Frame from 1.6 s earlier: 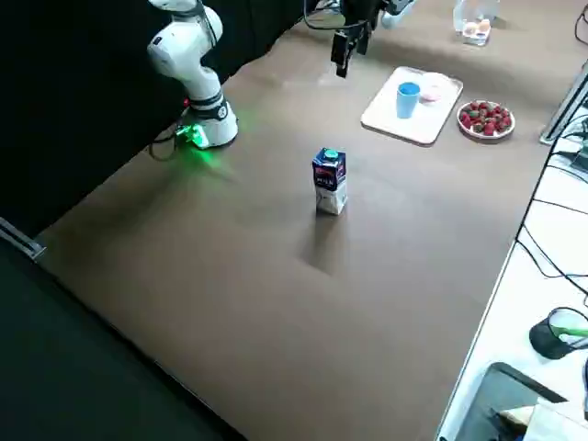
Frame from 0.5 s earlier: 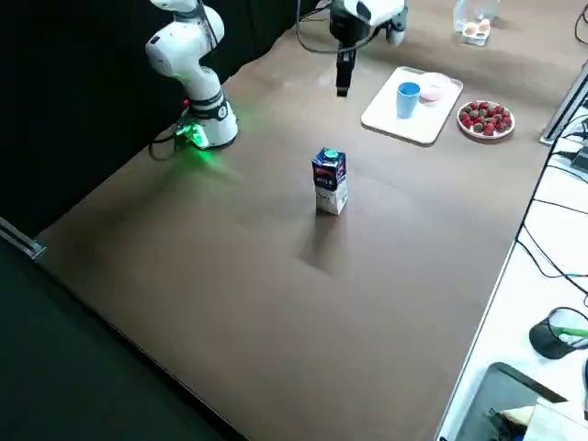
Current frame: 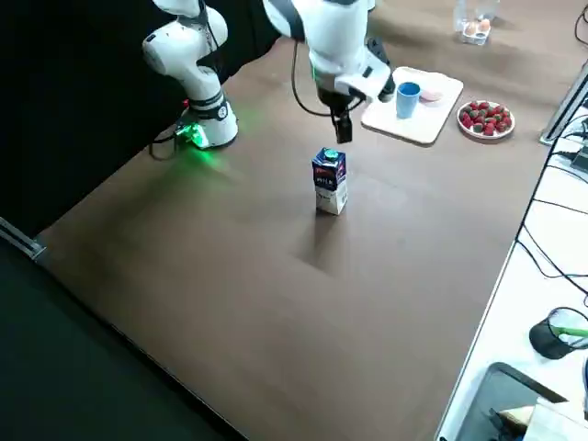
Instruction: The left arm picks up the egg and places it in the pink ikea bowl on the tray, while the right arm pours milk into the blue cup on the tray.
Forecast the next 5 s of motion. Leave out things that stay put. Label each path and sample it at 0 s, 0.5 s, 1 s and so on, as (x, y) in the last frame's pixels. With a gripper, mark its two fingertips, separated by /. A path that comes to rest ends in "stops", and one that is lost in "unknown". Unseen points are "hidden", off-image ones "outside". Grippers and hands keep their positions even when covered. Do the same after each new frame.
egg: (484, 26) (484, 26) (484, 26) (484, 26) (484, 26) (484, 26) (484, 26) (489, 13) (490, 5) (473, 19) (457, 34)
left gripper: (345, 141)/(342, 121) (345, 175)/(333, 154) (345, 208)/(325, 186) (345, 207)/(318, 190) (344, 202)/(311, 190) (344, 196)/(311, 187) (345, 190)/(311, 183) (343, 189)/(315, 183) (343, 187)/(319, 181) (354, 174)/(331, 167) (364, 161)/(342, 153)
right gripper: outside outside (479, 29)/(487, 20) (479, 30)/(487, 21) (480, 31)/(486, 21) (480, 31)/(486, 22) (481, 30)/(485, 22) (486, 17)/(491, 10) (489, 7)/(493, 2) (472, 22)/(476, 16) (454, 37)/(459, 30)

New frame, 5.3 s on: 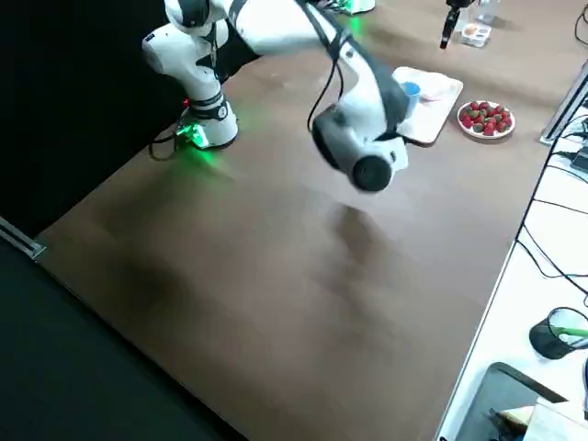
blue and white milk carton: hidden (379, 103) (385, 93) (389, 85) (388, 83) (387, 84) (384, 100) (376, 123) (360, 163) (354, 171) (347, 178)
egg: (446, 43) (446, 60) (442, 74) (438, 85) (435, 88) (432, 91) hidden hidden (432, 91) stops
left gripper: (371, 152)/(349, 143) (384, 114)/(365, 104) (385, 102)/(372, 91) (385, 94)/(376, 82) (383, 91)/(376, 78) (382, 92)/(375, 79) (385, 109)/(371, 98) (382, 134)/(363, 124) (369, 174)/(346, 165) (363, 181)/(340, 173) (358, 187)/(334, 180)
right gripper: (443, 48)/(447, 40) (443, 64)/(447, 55) (439, 76)/(444, 66) (436, 84)/(442, 73) outside outside outside outside outside outside outside

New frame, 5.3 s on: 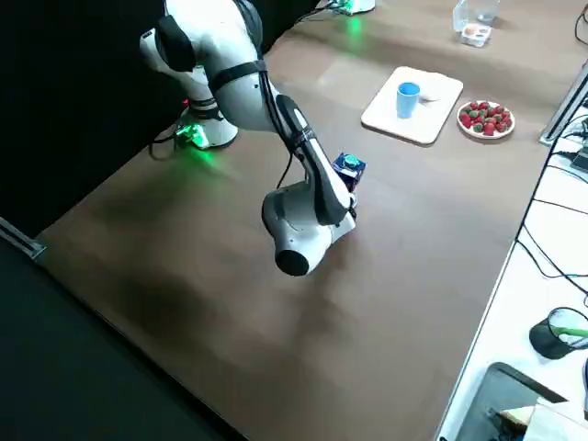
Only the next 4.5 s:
left gripper: (354, 192)/(330, 185) (352, 193)/(327, 186) (352, 193)/(324, 187) (355, 194)/(322, 186) (356, 196)/(320, 187) (354, 201)/(317, 192) (358, 204)/(325, 189) (369, 183)/(347, 163) (384, 138)/(377, 118) (390, 102)/(398, 83)

